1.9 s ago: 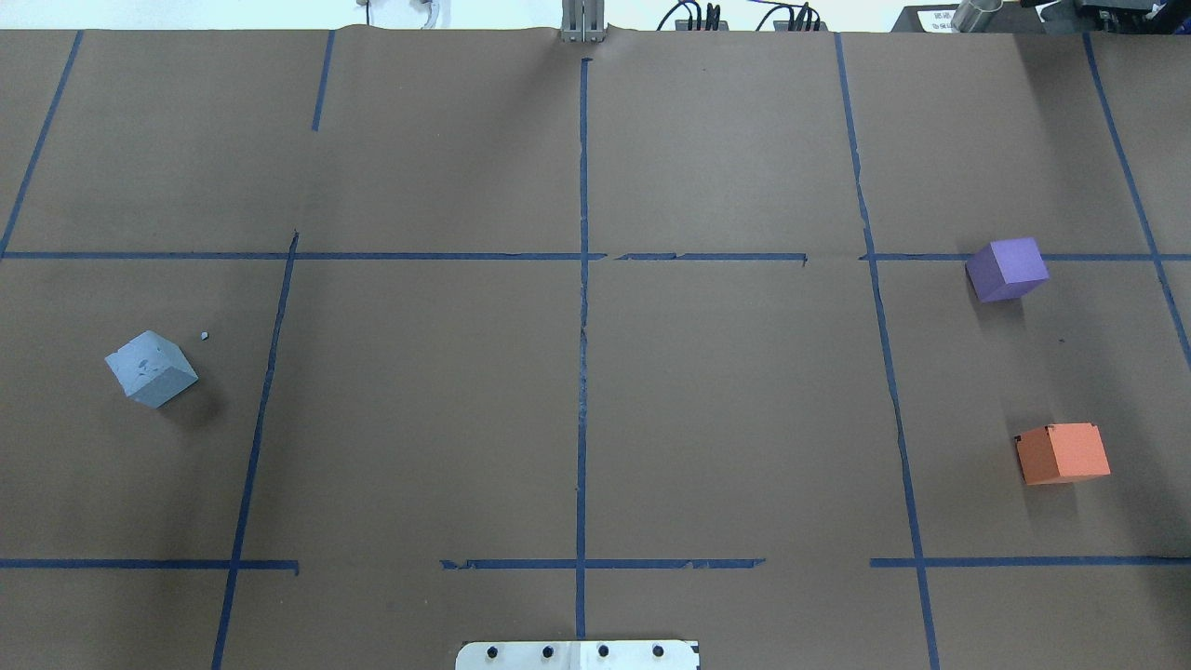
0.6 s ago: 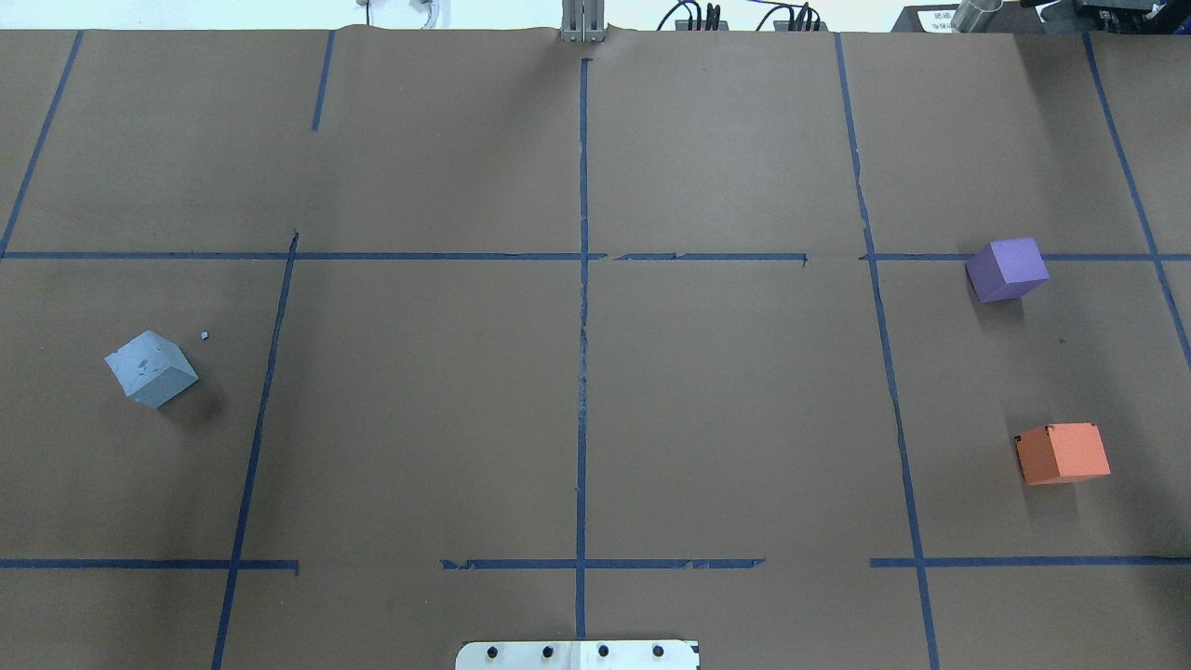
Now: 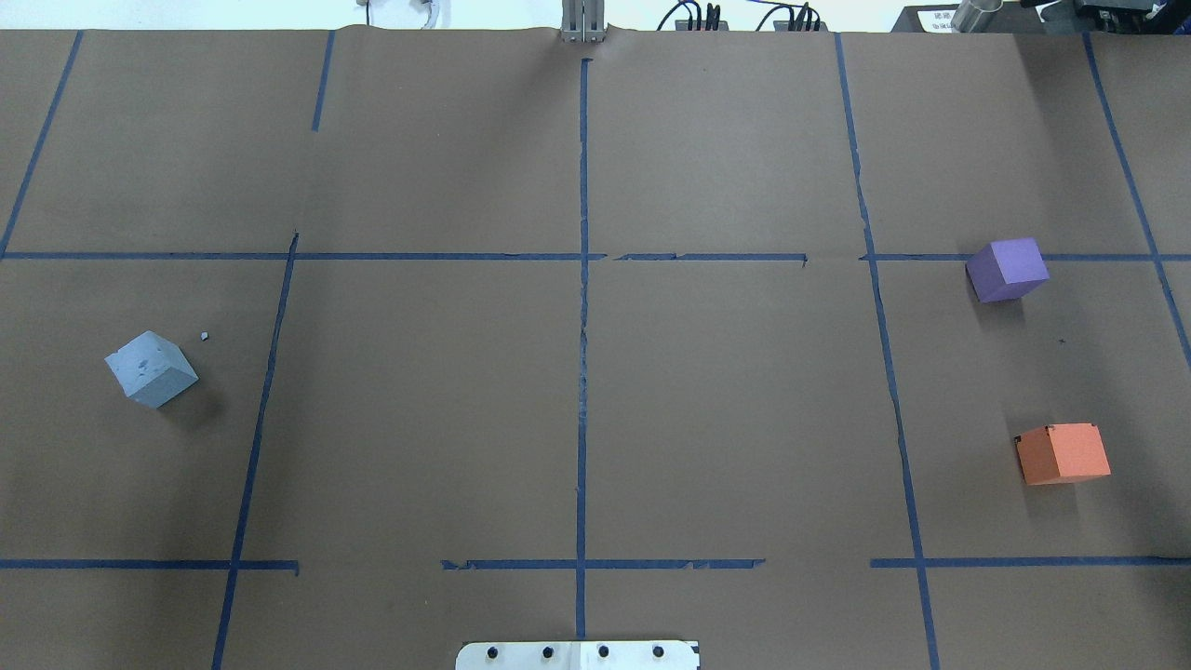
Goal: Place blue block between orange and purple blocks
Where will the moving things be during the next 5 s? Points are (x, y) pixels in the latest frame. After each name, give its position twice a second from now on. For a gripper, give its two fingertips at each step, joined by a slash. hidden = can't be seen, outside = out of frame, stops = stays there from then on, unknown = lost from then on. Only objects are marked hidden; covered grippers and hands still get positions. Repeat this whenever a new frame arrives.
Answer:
light blue block: (151, 369) (151, 369) (151, 369) (152, 369) (152, 369) (206, 349) (356, 355) (500, 372) (558, 367) (593, 364) (594, 363)
robot's left gripper: outside outside (90, 308)/(129, 354) (139, 333)/(176, 382) (137, 345)/(174, 392) (160, 351)/(185, 378) (355, 340)/(388, 356) (523, 356)/(560, 363) (566, 357)/(603, 361) (563, 353)/(617, 357) (479, 289)/(553, 290)
robot's right gripper: outside outside outside outside outside outside outside outside outside (1176, 320)/outside (932, 308)/(1001, 321)

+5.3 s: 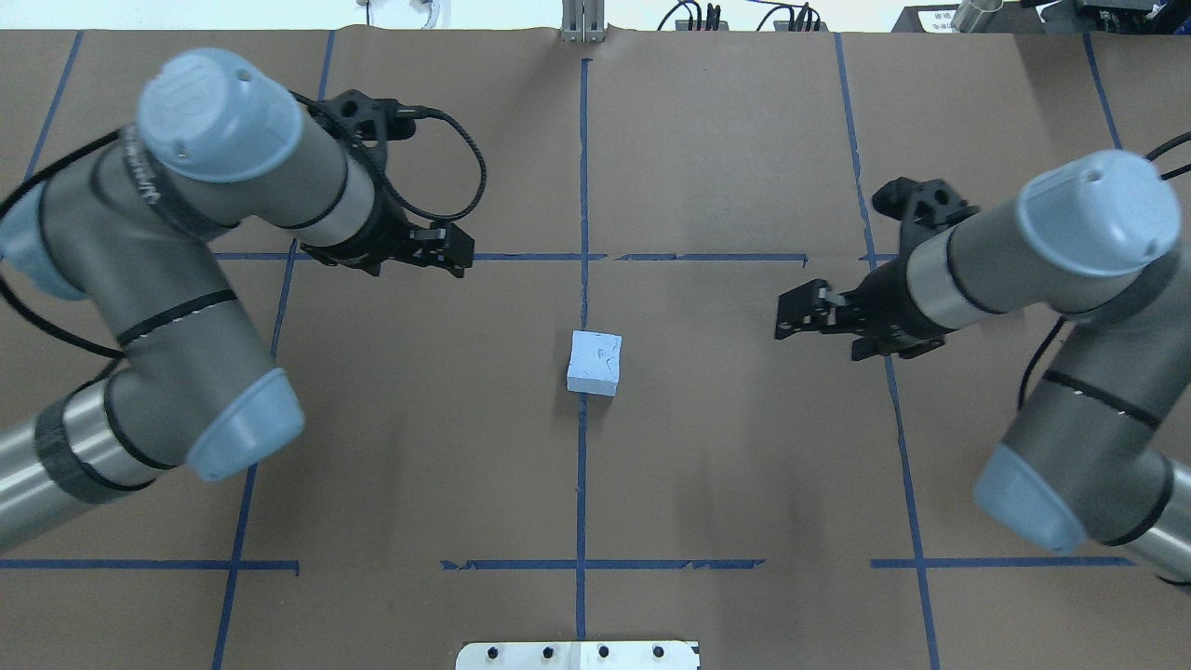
light blue block: (594, 363) (594, 363) (594, 363) (594, 363) (595, 363) (763, 332) (1018, 324) (1064, 349) (1048, 362) (1037, 363) (1029, 367)
robot's left gripper: (374, 266)/(451, 268) (223, 249)/(301, 259) (212, 251)/(289, 261) (212, 251)/(289, 261) (212, 251)/(289, 261) (212, 250)/(289, 260) (211, 250)/(288, 259) (209, 251)/(287, 260) (197, 256)/(274, 266) (106, 253)/(184, 274) outside/(67, 278)
robot's right gripper: (775, 332)/(846, 350) (601, 334)/(674, 357) (556, 332)/(626, 350) (556, 344)/(620, 358) (577, 346)/(618, 355) (740, 312)/(781, 319) (981, 309)/(1024, 308) (1029, 335)/(1072, 334) (1012, 349)/(1054, 347) (1005, 349)/(1046, 348) (993, 341)/(1066, 337)

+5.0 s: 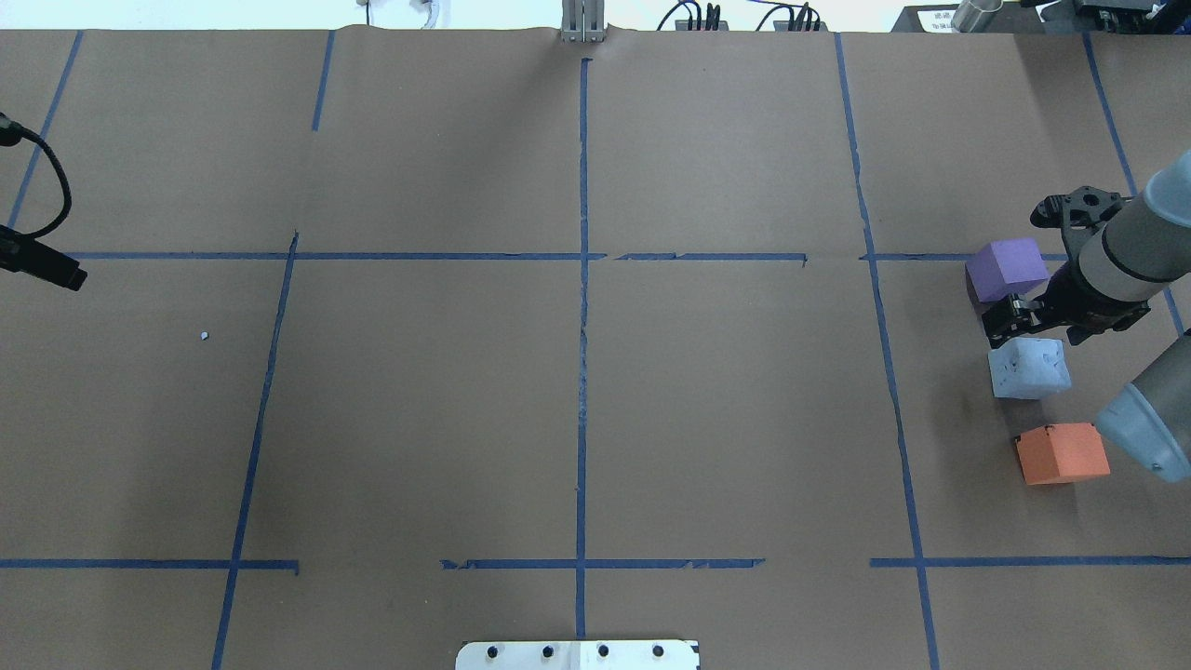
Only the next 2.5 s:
robot's left gripper: outside/(67, 278) outside outside outside outside outside
robot's right gripper: (993, 341)/(1066, 337) (1068, 300)/(1148, 301) outside outside outside outside

